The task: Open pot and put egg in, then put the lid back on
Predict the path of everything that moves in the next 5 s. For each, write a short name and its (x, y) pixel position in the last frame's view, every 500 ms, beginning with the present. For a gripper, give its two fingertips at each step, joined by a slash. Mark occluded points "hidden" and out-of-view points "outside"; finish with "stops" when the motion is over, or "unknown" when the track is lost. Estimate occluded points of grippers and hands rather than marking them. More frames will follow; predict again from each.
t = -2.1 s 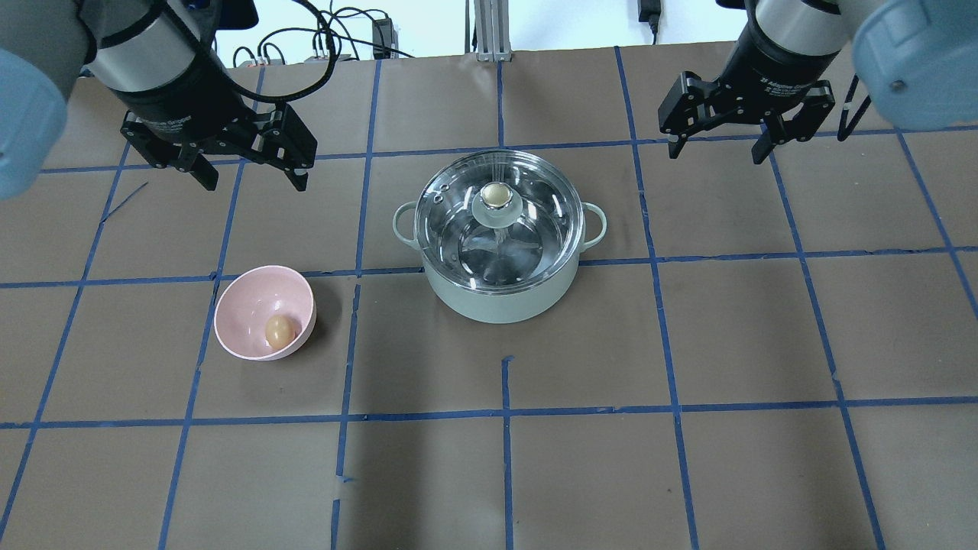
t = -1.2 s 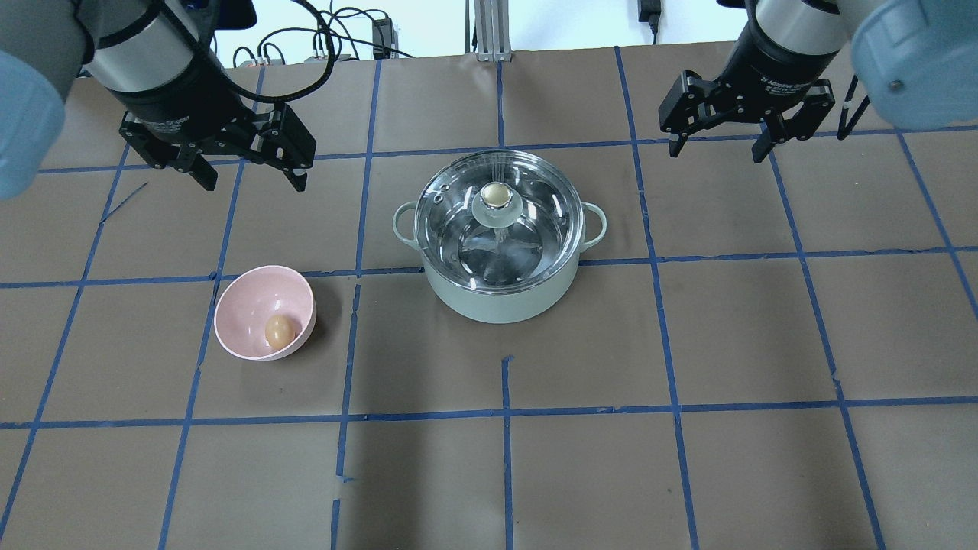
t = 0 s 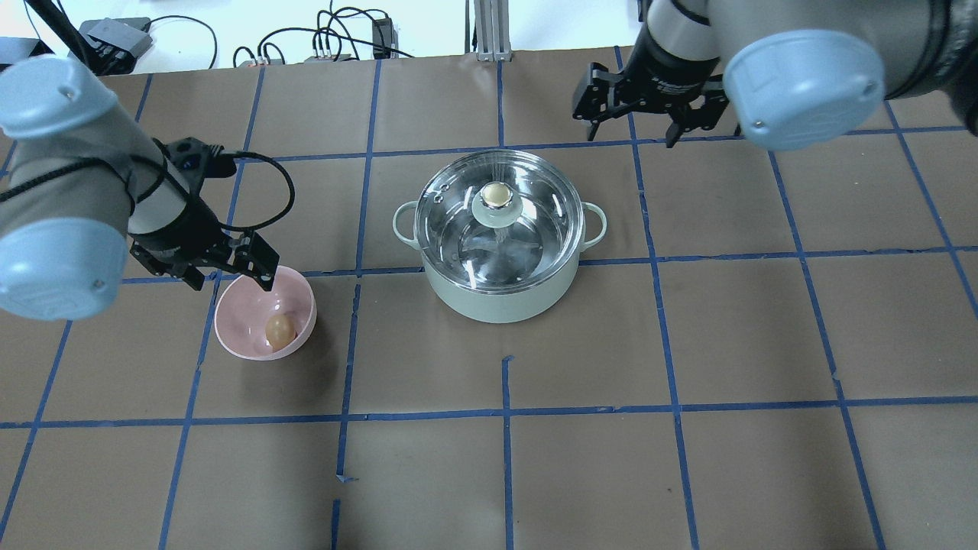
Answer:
glass pot lid: (500, 220) (500, 220) (500, 220) (499, 220) (497, 220) (513, 206) (574, 174) (642, 150) (672, 145) stops
robot's left gripper: (210, 301)/(272, 301) (228, 312)/(285, 307) (238, 318)/(293, 312) (241, 322)/(296, 315) (241, 318)/(296, 312) (242, 316)/(295, 310) (241, 315)/(294, 310) (240, 317)/(293, 312) (244, 329)/(297, 324) (245, 332)/(298, 326) (256, 334)/(293, 329)
robot's right gripper: (555, 141)/(626, 150) (468, 160)/(534, 171) (459, 183)/(522, 190) (464, 191)/(521, 197) (477, 196)/(512, 199) (495, 181)/(529, 183) (551, 142)/(589, 147) (632, 112)/(671, 119) (661, 108)/(701, 115) stops

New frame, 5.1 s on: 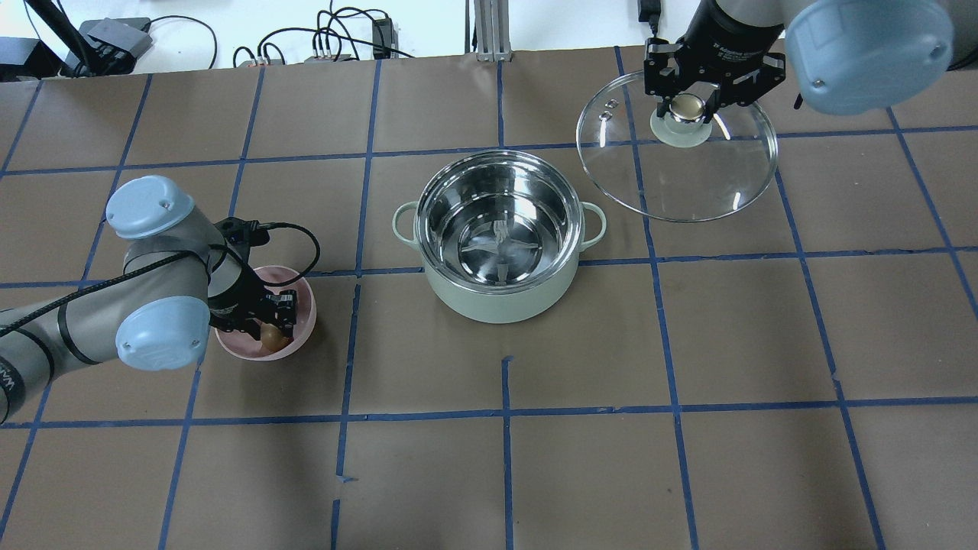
glass pot lid: (677, 145) (677, 145) (677, 145) (677, 145) (677, 145) (681, 144) (674, 150) (665, 157) (604, 176) (546, 193) (513, 205)
brown egg: (274, 333) (274, 333) (274, 303) (275, 269) (381, 230) (466, 219) (487, 223) (492, 231) stops
robot's left gripper: (258, 335)/(292, 330) (262, 335)/(289, 331) (258, 324)/(285, 321) (262, 273)/(291, 270) (361, 227)/(392, 226) (461, 210)/(490, 213) (459, 208)/(508, 216) (360, 192)/(425, 203) (238, 189)/(316, 198) (220, 179)/(301, 186) (218, 179)/(299, 183)
robot's right gripper: (663, 111)/(703, 116) (663, 112)/(703, 115) (662, 111)/(702, 115) (662, 111)/(702, 115) (662, 112)/(702, 115) (667, 111)/(707, 114) (669, 111)/(709, 115) (657, 121)/(696, 125) (589, 144)/(627, 149) (508, 170)/(544, 176) (476, 185)/(510, 192)

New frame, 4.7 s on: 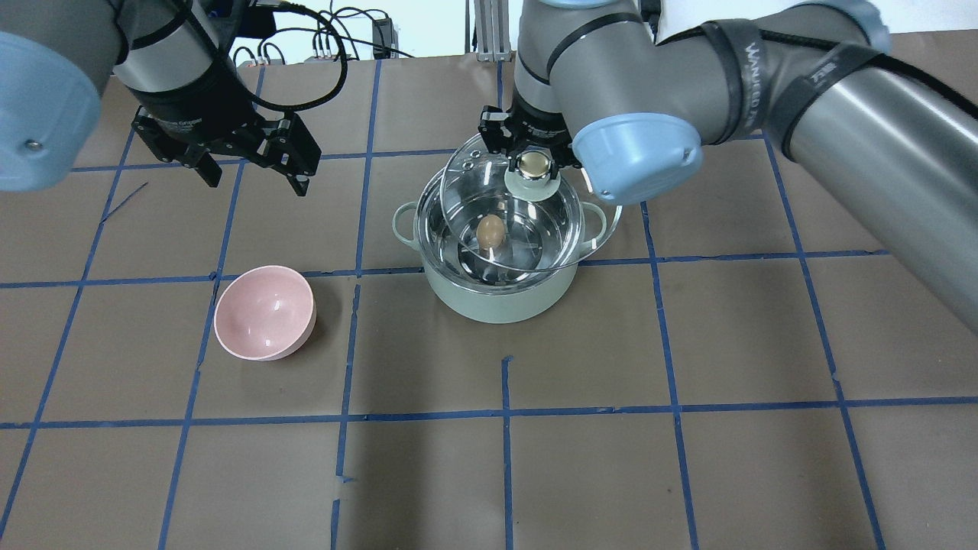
glass pot lid: (530, 197) (505, 208) (490, 216) (492, 217) stops
robot's right gripper: (496, 177)/(531, 184) (472, 185)/(506, 192) (473, 187)/(507, 193) (475, 190)/(508, 194) (476, 191)/(510, 195) (477, 190)/(511, 194) (478, 190)/(511, 193) (474, 189)/(516, 193) (487, 173)/(534, 178) (599, 120)/(663, 125) (658, 125)/(732, 131)

